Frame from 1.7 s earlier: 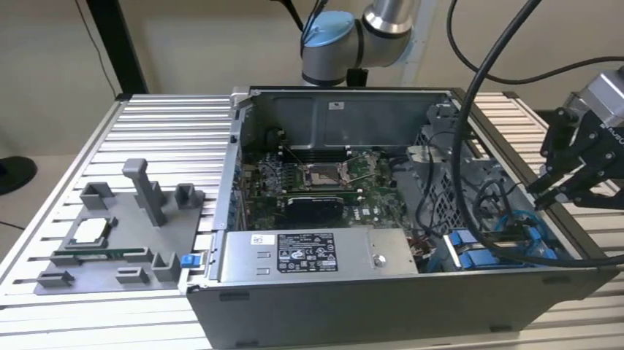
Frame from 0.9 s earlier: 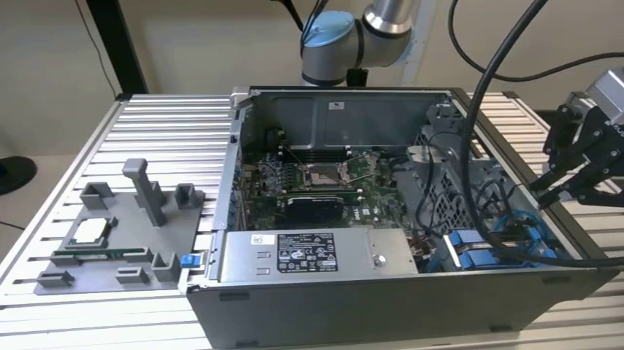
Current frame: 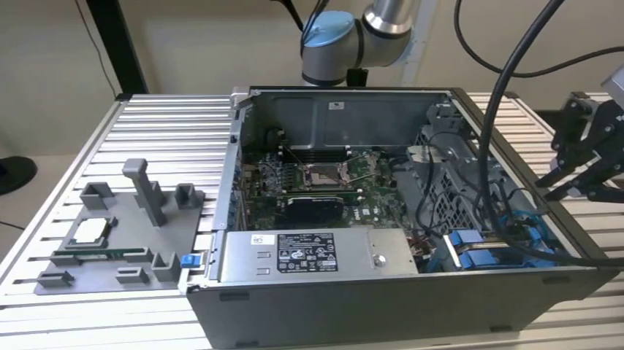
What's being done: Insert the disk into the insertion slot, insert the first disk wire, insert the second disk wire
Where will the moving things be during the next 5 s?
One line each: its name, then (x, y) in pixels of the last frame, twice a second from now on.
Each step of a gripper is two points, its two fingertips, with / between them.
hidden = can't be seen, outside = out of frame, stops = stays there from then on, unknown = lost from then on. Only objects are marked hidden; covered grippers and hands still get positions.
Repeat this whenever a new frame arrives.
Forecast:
gripper: (537, 155)/(579, 216) (539, 158)/(582, 220) (541, 163)/(584, 226) (543, 166)/(587, 230) (544, 167)/(589, 230) (544, 168)/(589, 231) (541, 172)/(584, 235) (539, 175)/(581, 237) (539, 175)/(581, 238) (539, 176)/(581, 240) (545, 202)/(556, 219)

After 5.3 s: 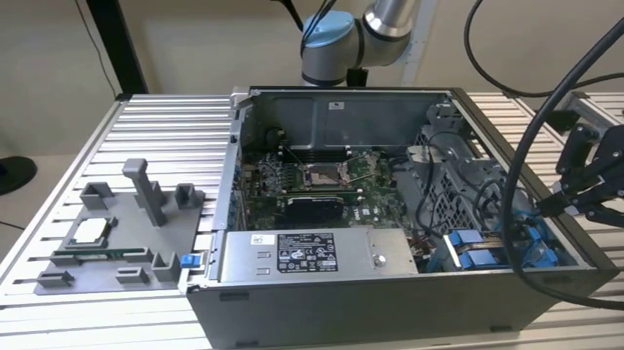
gripper: (547, 209)/(547, 209) (547, 201)/(547, 201) (547, 193)/(547, 193) (543, 187)/(543, 187) (534, 184)/(534, 184) (519, 185)/(519, 185) (506, 187)/(506, 187) (505, 191)/(505, 191) (507, 194)/(507, 194) (517, 196)/(517, 196) (528, 199)/(528, 199)

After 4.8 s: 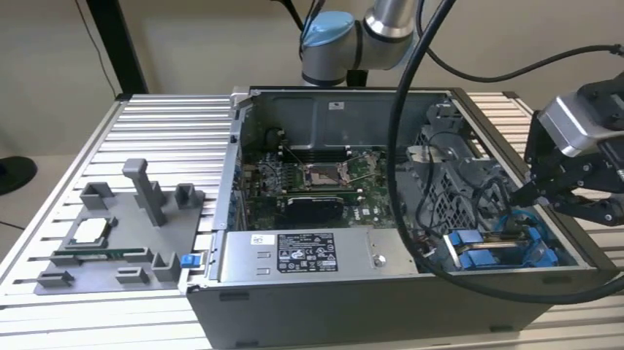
gripper: (524, 198)/(524, 198) (530, 200)/(530, 200) (528, 199)/(528, 199) (521, 194)/(521, 194) (508, 197)/(508, 197) (510, 204)/(510, 204) (515, 210)/(515, 210) (515, 216)/(515, 216) (513, 222)/(513, 222) stops

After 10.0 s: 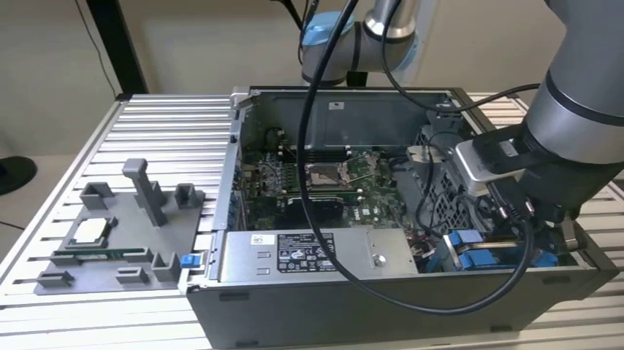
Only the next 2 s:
gripper: (508, 227)/(508, 227) (506, 231)/(506, 231) (495, 192)/(532, 256) (503, 179)/(544, 244) (512, 165)/(556, 231)

